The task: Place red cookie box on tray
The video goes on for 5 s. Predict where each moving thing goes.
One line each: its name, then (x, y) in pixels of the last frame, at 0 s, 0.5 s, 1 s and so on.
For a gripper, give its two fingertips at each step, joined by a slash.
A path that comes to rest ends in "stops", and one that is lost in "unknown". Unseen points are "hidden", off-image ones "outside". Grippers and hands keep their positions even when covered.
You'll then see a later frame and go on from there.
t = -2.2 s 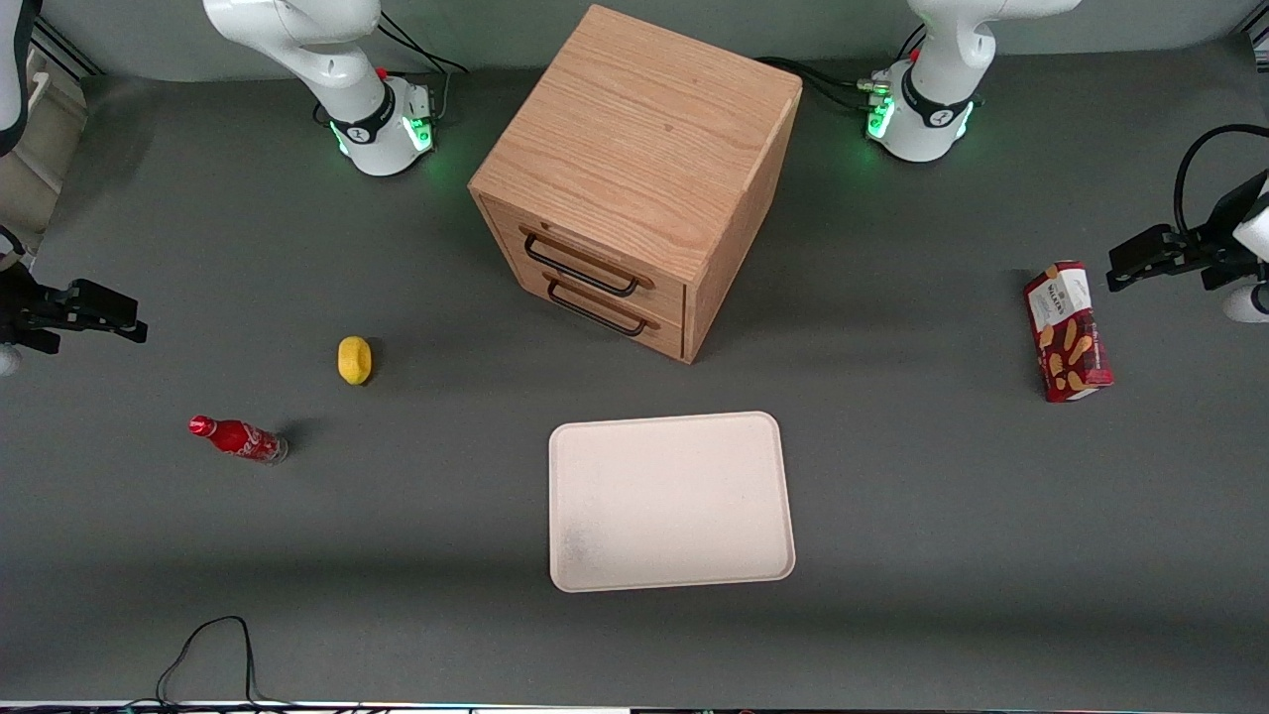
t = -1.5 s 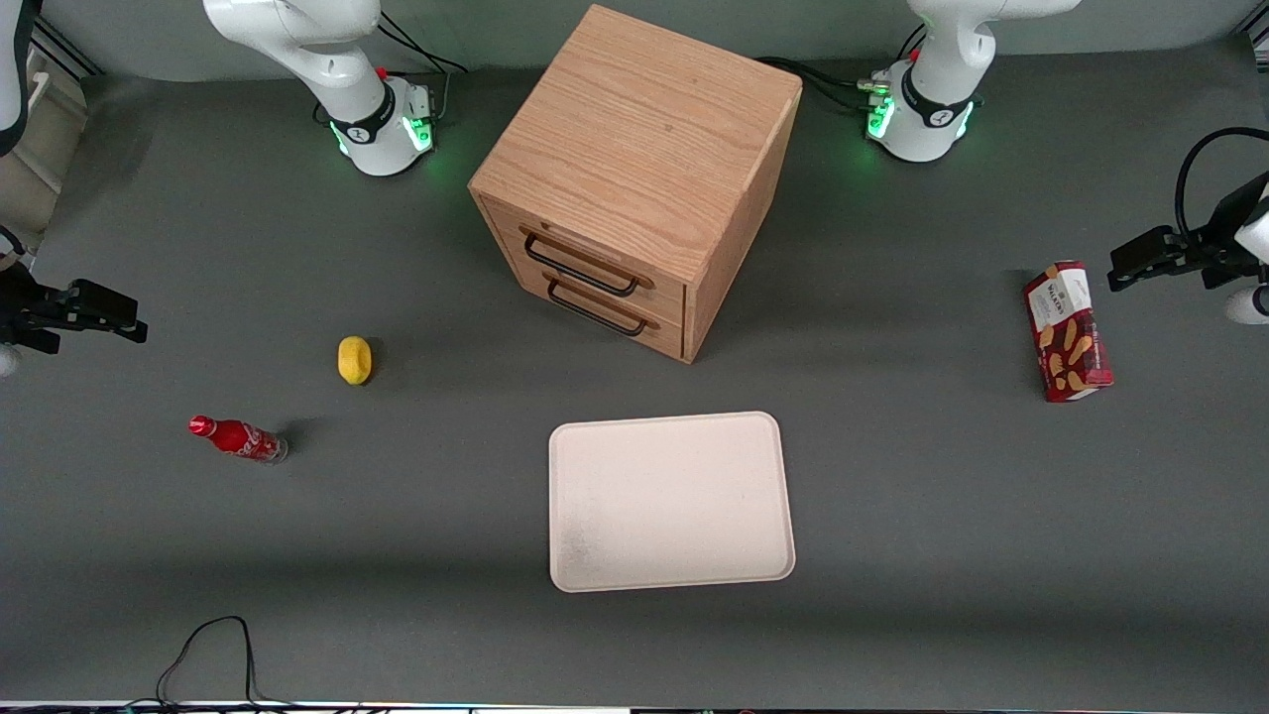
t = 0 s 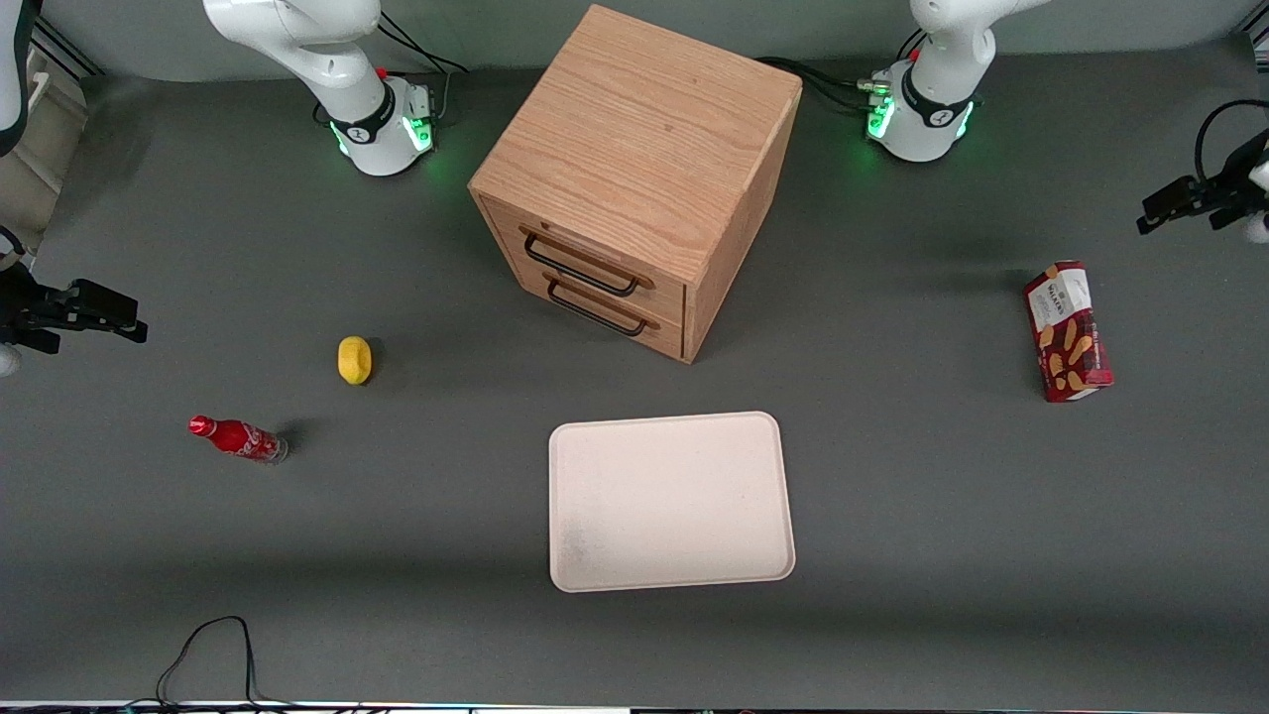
red cookie box: (1069, 331) (1069, 331) (1069, 331) (1069, 331) (1074, 328) (1113, 306) (1152, 284) (1157, 302) (1162, 321) (1057, 368) (879, 417)
gripper: (1142, 230)/(1209, 226) (1094, 293)/(1154, 293) (1065, 310)/(1120, 310) (1056, 320)/(1110, 320) (1062, 322)/(1092, 322) (1083, 322)/(1084, 322) (1163, 270)/(1165, 270) outside (1217, 286)/(1219, 286) (1062, 365)/(1064, 365) (866, 420)/(868, 420)

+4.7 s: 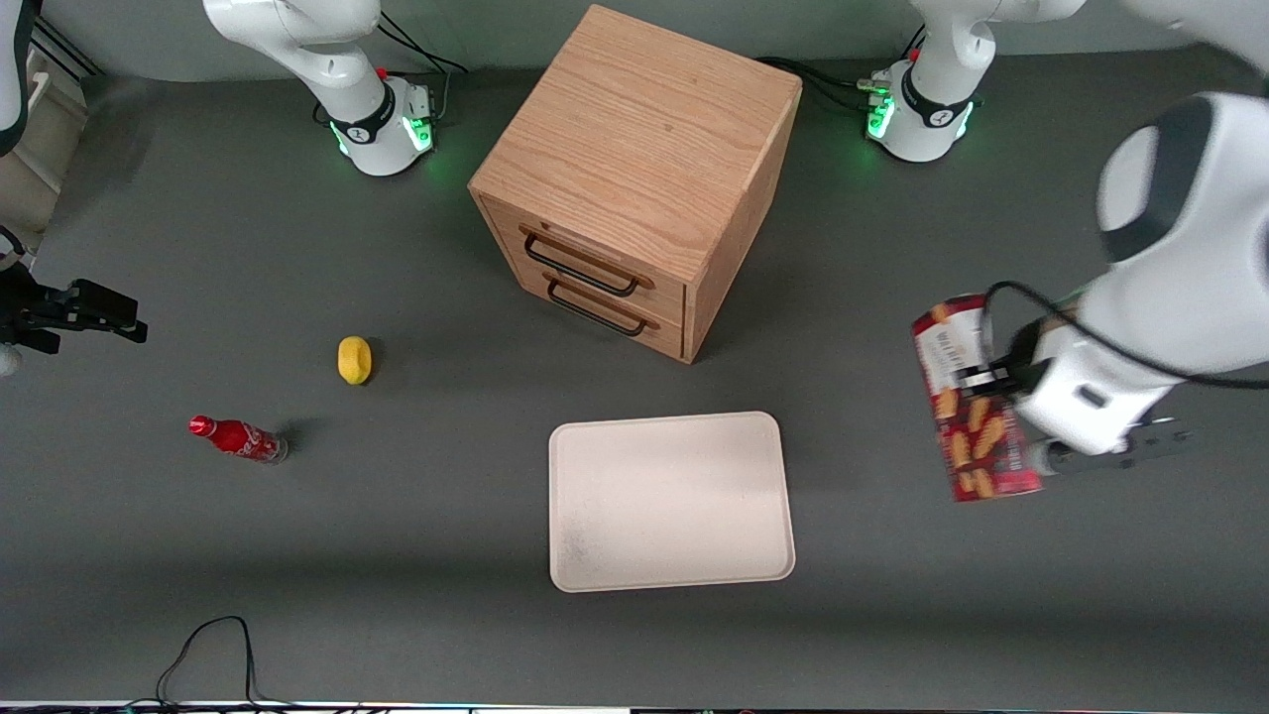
red cookie box: (976, 397) (807, 432) (789, 450) (776, 463) (763, 476) stops
gripper: (978, 390)/(980, 389) (807, 422)/(809, 422) (788, 442)/(790, 442) (773, 472)/(775, 472) (758, 476)/(759, 475) (752, 475)/(769, 473) (736, 473)/(794, 466) (783, 376)/(858, 365) (864, 290)/(949, 273) (1045, 279)/(1137, 267) (1119, 294)/(1209, 286)

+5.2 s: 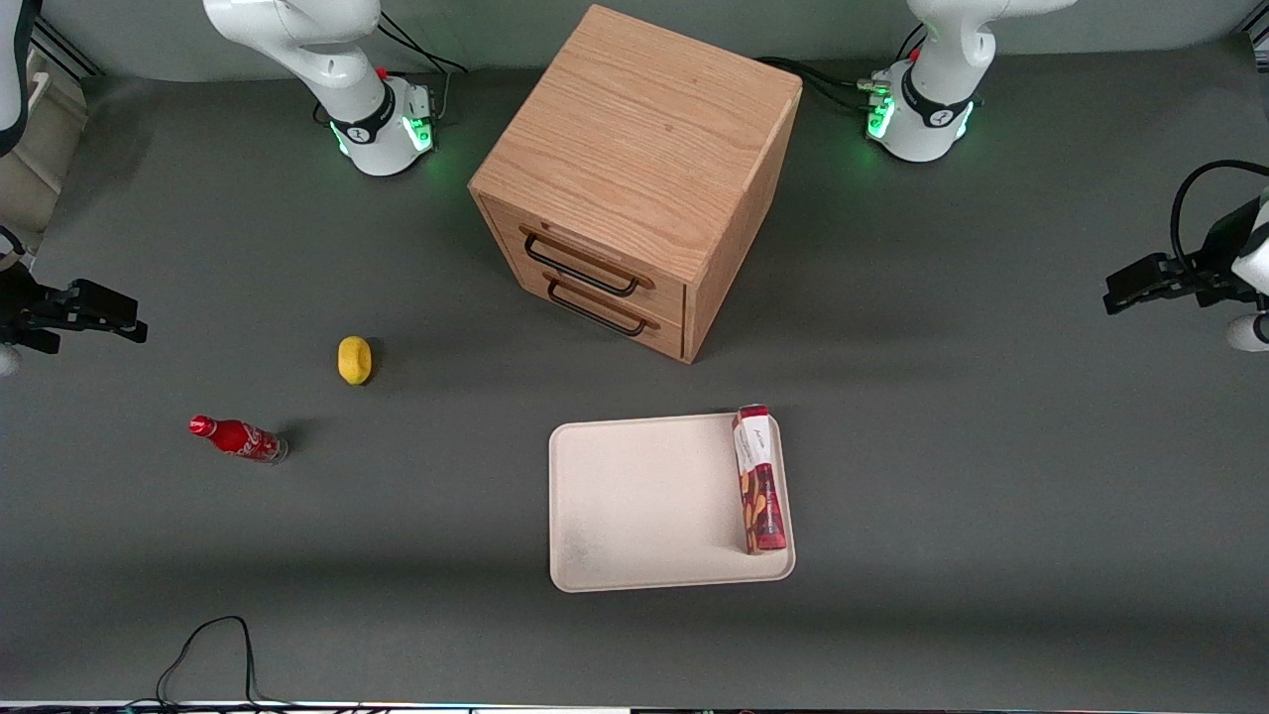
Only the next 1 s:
gripper: (1111, 305)/(1196, 298) (1104, 326)/(1186, 319) (1091, 323)/(1173, 317)

